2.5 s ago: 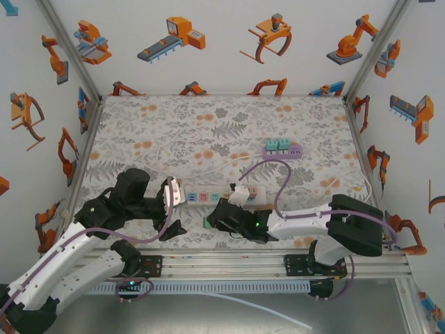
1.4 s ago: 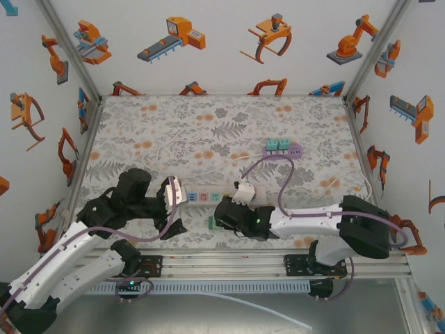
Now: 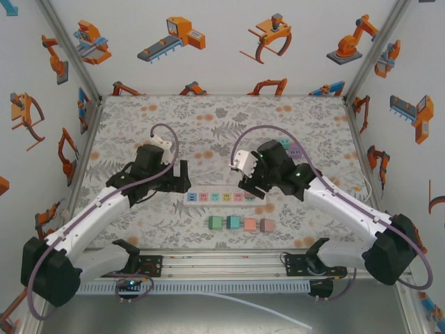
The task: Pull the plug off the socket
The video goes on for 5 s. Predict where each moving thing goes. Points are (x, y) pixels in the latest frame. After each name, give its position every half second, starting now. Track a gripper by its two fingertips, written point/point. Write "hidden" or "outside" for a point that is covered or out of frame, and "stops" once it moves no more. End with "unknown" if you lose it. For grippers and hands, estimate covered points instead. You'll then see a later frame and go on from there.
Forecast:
pink plug: (251, 193) (251, 193) (251, 193) (251, 192) (250, 190) (247, 182) (245, 174) (235, 183) (219, 203) (200, 213) (194, 217)
robot's left gripper: (168, 170)/(190, 173) (174, 173)/(194, 174) (181, 180)/(198, 178) (184, 184)/(200, 183) (185, 183)/(201, 183) (185, 183)/(200, 183) (181, 179)/(197, 179) (178, 166)/(193, 175) (177, 188)/(186, 215) (171, 204)/(174, 235) (172, 206)/(174, 236)
robot's right gripper: (241, 183)/(247, 167) (243, 192)/(247, 178) (241, 193)/(243, 182) (240, 192)/(241, 185) (240, 192)/(241, 185) (240, 186)/(241, 178) (240, 163)/(246, 157) (248, 163)/(254, 164) (224, 190)/(229, 193) (200, 200)/(207, 202) (194, 205)/(200, 207)

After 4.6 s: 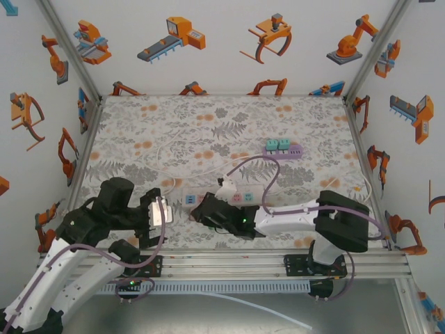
purple power strip: (282, 152) (282, 152) (282, 152) (282, 152) (282, 152) (282, 152) (282, 152) (282, 152) (272, 155) (247, 161) (224, 169)
teal plug: (284, 144) (284, 144) (284, 144) (284, 144) (284, 144) (284, 144) (284, 144) (284, 144) (274, 146) (248, 152) (223, 161)
teal plug: (272, 145) (272, 145) (272, 145) (272, 145) (272, 145) hidden (272, 145) (272, 145) (261, 146) (235, 151) (211, 161)
robot's left gripper: (171, 205)/(174, 235) (172, 206)/(174, 236) (173, 204)/(175, 234) (173, 204)/(175, 234) (174, 195)/(181, 225) (169, 171)/(189, 185) (185, 155)/(207, 157) (191, 159)/(212, 161) (191, 159)/(212, 162) (188, 162)/(209, 166) (181, 163)/(203, 168)
robot's right gripper: (198, 202)/(204, 204) (194, 205)/(201, 208) (196, 208)/(204, 211) (196, 206)/(206, 210) (205, 195)/(216, 198) (269, 145)/(284, 151) (315, 135)/(325, 145) (304, 141)/(312, 147) (293, 141)/(301, 145) (262, 150)/(269, 153) (236, 159)/(241, 159)

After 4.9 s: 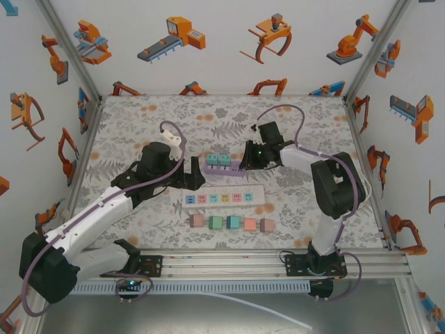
purple power strip: (225, 168) (219, 173) stops
teal plug: (225, 160) (219, 165) (218, 165) (218, 165) (219, 165) (218, 166) (218, 167) (218, 165) (223, 157) (245, 168) (259, 190)
teal plug: (212, 159) (206, 165) stops
robot's left gripper: (183, 164)/(205, 169) (176, 163)/(198, 167) (170, 161)/(193, 161) (175, 159)/(194, 157) (180, 160)/(196, 158) (184, 162)/(198, 161) (186, 162)/(199, 161) (186, 162)/(199, 161) (182, 165)/(197, 164) (184, 150)/(200, 153) (201, 176)/(209, 200)
robot's right gripper: (241, 157)/(246, 158) (235, 160)/(242, 160) (230, 146)/(241, 139) (216, 169)/(220, 154) (208, 164)/(209, 156) (207, 165)/(208, 158) (207, 166)/(208, 159) (206, 164)/(207, 157) (211, 150)/(213, 143) (244, 145)/(251, 143) (269, 176)/(275, 179)

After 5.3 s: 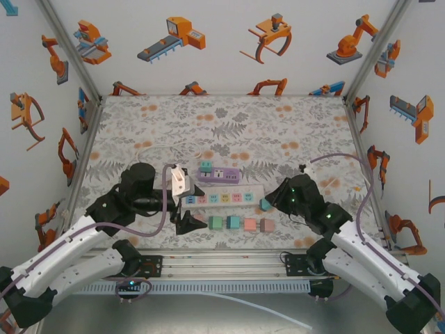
teal plug: (266, 204) (266, 208) (266, 212) stops
robot's left gripper: (207, 190)/(209, 219) (210, 190)/(211, 219) (210, 189)/(212, 219) (209, 188)/(212, 217) (193, 170)/(209, 191) (175, 158)/(196, 162) (173, 160)/(193, 159) (179, 161)/(195, 160) (186, 162)/(199, 161) stops
robot's right gripper: (273, 187)/(279, 190) (273, 194)/(279, 198) (271, 195)/(279, 201) (275, 196)/(284, 202) (257, 161)/(268, 160) (216, 157)/(221, 143) (201, 165)/(202, 150) (198, 166)/(199, 159) stops

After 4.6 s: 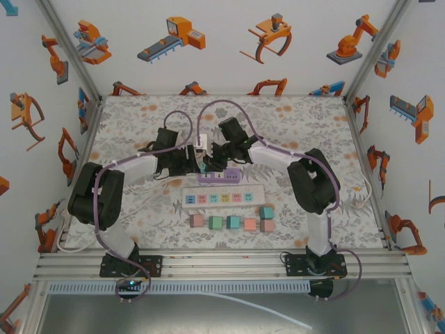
teal plug: (206, 167) (204, 163) (216, 149) (232, 177) (248, 206) (246, 212) stops
robot's left gripper: (187, 164)/(199, 162) (187, 163)/(199, 161) (189, 155)/(201, 154) (203, 152)/(212, 162) (208, 195)/(207, 223) (209, 202)/(206, 231) (210, 201)/(207, 231) (209, 201)/(207, 230) (197, 188)/(203, 217) (139, 164)/(165, 172) (124, 169)/(149, 167)
robot's right gripper: (198, 166)/(198, 159) (197, 162)/(197, 156) (207, 145)/(211, 138) (250, 151)/(256, 151) (253, 190)/(259, 193) (251, 199)/(256, 202) (251, 200)/(259, 204) (257, 199)/(265, 204) (279, 164)/(296, 168) (300, 154)/(322, 157) (304, 153)/(327, 156)

